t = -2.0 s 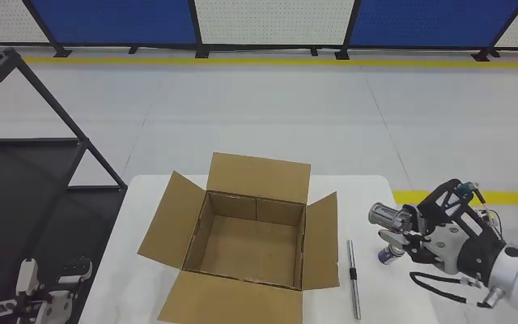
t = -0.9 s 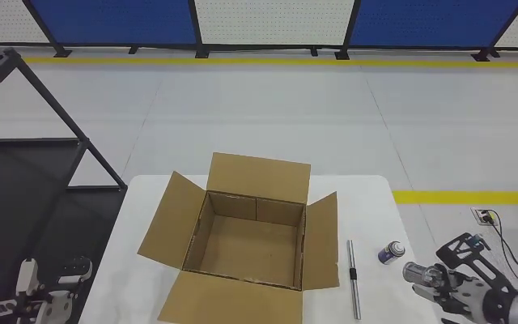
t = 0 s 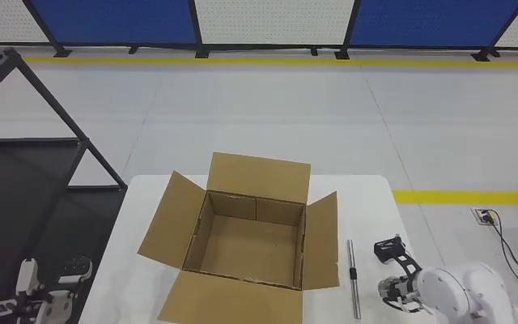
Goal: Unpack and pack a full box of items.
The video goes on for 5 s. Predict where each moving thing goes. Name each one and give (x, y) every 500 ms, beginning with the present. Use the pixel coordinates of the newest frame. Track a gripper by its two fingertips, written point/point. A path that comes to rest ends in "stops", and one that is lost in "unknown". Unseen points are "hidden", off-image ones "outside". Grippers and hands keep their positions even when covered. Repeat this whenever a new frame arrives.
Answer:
robot's right gripper: (383, 295)/(404, 288) (381, 293)/(403, 288) (379, 295)/(400, 290) (367, 294)/(414, 282) (382, 284)/(426, 269) (409, 276)/(443, 260) (407, 275)/(440, 259) (435, 296)/(444, 263) (451, 302)/(453, 268) (451, 302)/(453, 268) (435, 312)/(437, 275)

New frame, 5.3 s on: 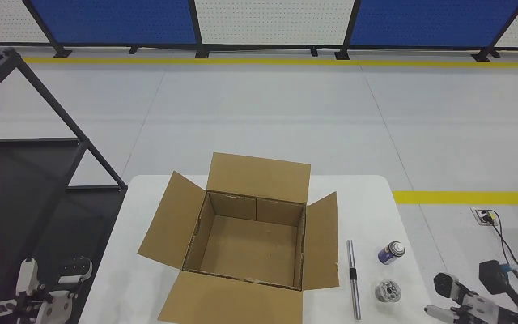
silver metal cylinder: (388, 291) (388, 291) (388, 291) (388, 291) (390, 289) (394, 287) (381, 283) (344, 272) (306, 261) (286, 256) (270, 252)
robot's right gripper: (428, 313)/(437, 279) (404, 304)/(425, 276) (387, 313)/(412, 283) (375, 307)/(402, 279) (377, 294)/(390, 282) (389, 289)/(401, 272) (387, 299)/(397, 276) (363, 300)/(375, 271) (295, 280)/(307, 250) (278, 271)/(291, 242) (257, 267)/(269, 240)

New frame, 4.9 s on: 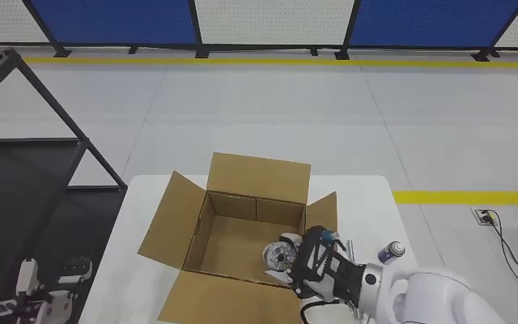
silver metal cylinder: (279, 256) (231, 235) (224, 228) (229, 224) (234, 222) (237, 223) (241, 224) stops
robot's right gripper: (266, 270)/(279, 243) (219, 243)/(232, 221) (211, 237)/(225, 219) (218, 228)/(233, 215) (223, 226)/(237, 215) (226, 230)/(240, 220) (227, 231)/(244, 219) (216, 237)/(249, 212) (213, 232)/(247, 203) (225, 241)/(262, 203) (268, 236)/(310, 196)

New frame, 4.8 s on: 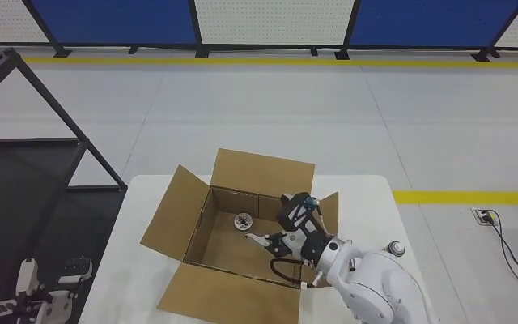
robot's right gripper: (244, 240)/(283, 197) (310, 243)/(357, 209) (352, 266)/(398, 250) (342, 271)/(386, 263) (331, 259)/(376, 254) (331, 262)/(376, 257) (335, 269)/(382, 261) (344, 269)/(369, 267) (343, 271)/(364, 269) (344, 270)/(361, 269) (349, 271)/(356, 271)

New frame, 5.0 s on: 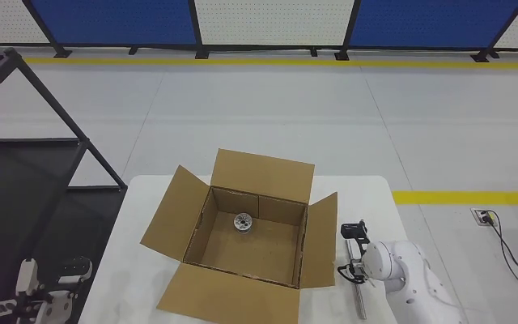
metal rod with black band: (356, 279) (362, 272) (379, 258) (367, 242) (355, 226) (331, 219) (306, 223) (257, 205) hidden hidden hidden
robot's right gripper: (349, 271)/(356, 271) (358, 263)/(360, 263) (376, 248)/(379, 248) (375, 244)/(377, 244) (374, 220)/(376, 220) (306, 222)/(308, 219) (299, 224)/(301, 221) (255, 210)/(257, 207) (231, 226)/(233, 223) (234, 240)/(235, 237) (238, 243)/(240, 241)

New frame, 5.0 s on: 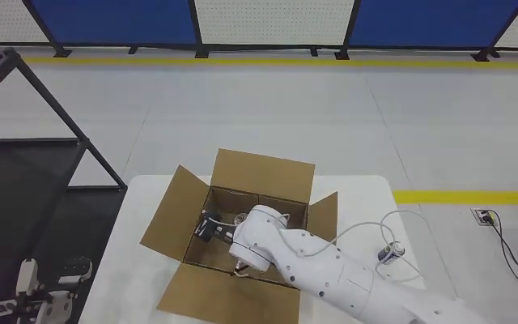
robot's right gripper: (238, 243)/(240, 241) (243, 244)/(244, 242) (247, 244)/(248, 241) (250, 247)/(250, 245) (249, 252)/(249, 250) (247, 259)/(253, 241) (245, 244)/(252, 225) (247, 235)/(255, 217) (243, 235)/(253, 213) (245, 253)/(270, 207) (236, 249)/(271, 204)

